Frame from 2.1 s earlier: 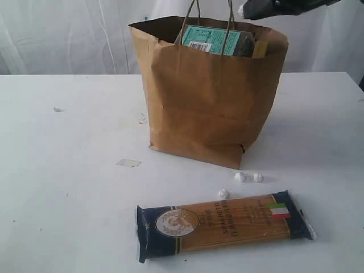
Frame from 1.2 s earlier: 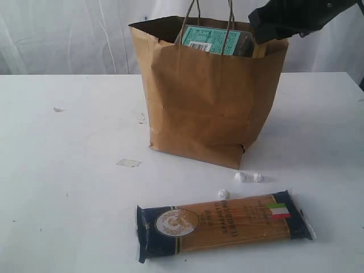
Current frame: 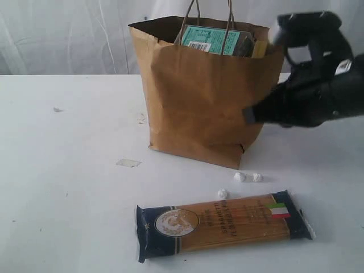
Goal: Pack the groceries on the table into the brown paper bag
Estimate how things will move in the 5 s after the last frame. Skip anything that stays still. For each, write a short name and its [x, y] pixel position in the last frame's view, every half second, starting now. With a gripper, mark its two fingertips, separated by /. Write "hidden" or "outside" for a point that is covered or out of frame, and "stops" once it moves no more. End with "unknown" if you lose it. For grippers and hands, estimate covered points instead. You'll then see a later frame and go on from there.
small white ball: [240, 177] hidden hidden hidden hidden hidden hidden [270, 20] hidden hidden hidden
robot's right gripper: [255, 113]/[255, 113] [244, 163]/[249, 160] [233, 182]/[254, 174] [226, 184]/[245, 176] [233, 181]/[237, 179] [233, 175]/[236, 174] [254, 166]/[257, 165] [275, 17]/[278, 17] [268, 17]/[281, 15] [275, 51]/[282, 50] [224, 105]/[224, 105]

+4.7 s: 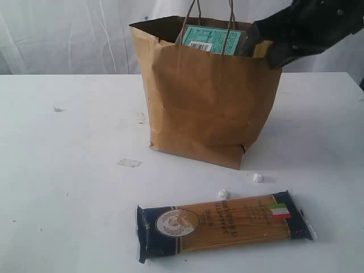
small white ball: [223, 194] [223, 194] [223, 194] [223, 194] hidden hidden hidden [216, 87] hidden hidden hidden
robot's right gripper: [265, 63]/[265, 63] [211, 144]/[211, 144] [213, 188]/[227, 176] [219, 195]/[236, 185] [220, 193]/[232, 186] [201, 179]/[207, 177] [170, 182]/[176, 180] [217, 87]/[223, 87] outside [252, 37]/[256, 37] [252, 33]/[261, 32]

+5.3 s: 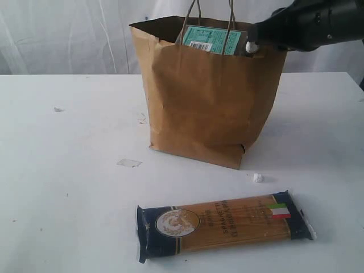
small white ball: [252, 47] [249, 59] [249, 59] [249, 59] [249, 59] hidden hidden hidden hidden hidden hidden
small white ball: [258, 177] [258, 177] [258, 177] [258, 177] [258, 177] [240, 168] [223, 158] [205, 148] [254, 42] hidden hidden
robot's right gripper: [253, 36]/[262, 35] [290, 24]/[292, 23] [360, 81]/[361, 81] [296, 157]/[296, 157] [294, 165]/[294, 165] [250, 180]/[263, 174] [246, 180]/[255, 176] [205, 148]/[207, 148] outside [281, 35]/[284, 35] [279, 33]/[288, 33]

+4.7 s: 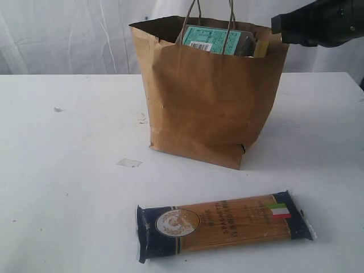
spaghetti packet: [223, 225] [223, 225] [223, 225] [223, 225] [223, 225] [223, 225] [223, 225] [223, 225] [223, 225] [224, 225] [235, 235]
robot's right gripper: [281, 36]/[284, 36] [279, 33]/[288, 33] [290, 23]/[290, 23] [234, 121]/[234, 121] [206, 201]/[205, 185] [172, 227]/[178, 180] [161, 228]/[171, 182] [165, 239]/[184, 189] [190, 241]/[189, 189] [193, 243]/[195, 212] [201, 245]/[206, 222]

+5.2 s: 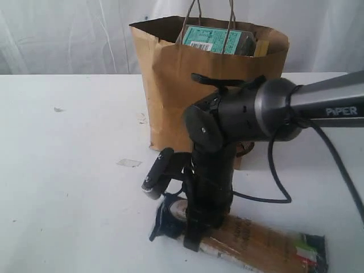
spaghetti packet: [240, 239] [168, 102] [148, 3] [172, 1] [176, 4] [169, 12] [163, 20] [162, 25] [160, 30] [159, 30] [156, 30]
robot's right gripper: [202, 235]/[208, 218] [163, 89]/[178, 73] outside outside outside outside outside outside outside outside outside

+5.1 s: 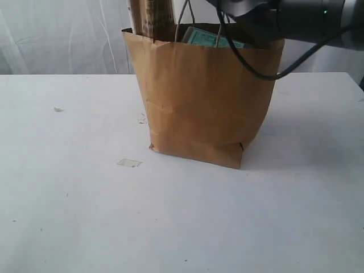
spaghetti packet: [155, 30] [154, 30] [154, 31] [154, 32] [154, 35] [155, 39] [156, 43] stops

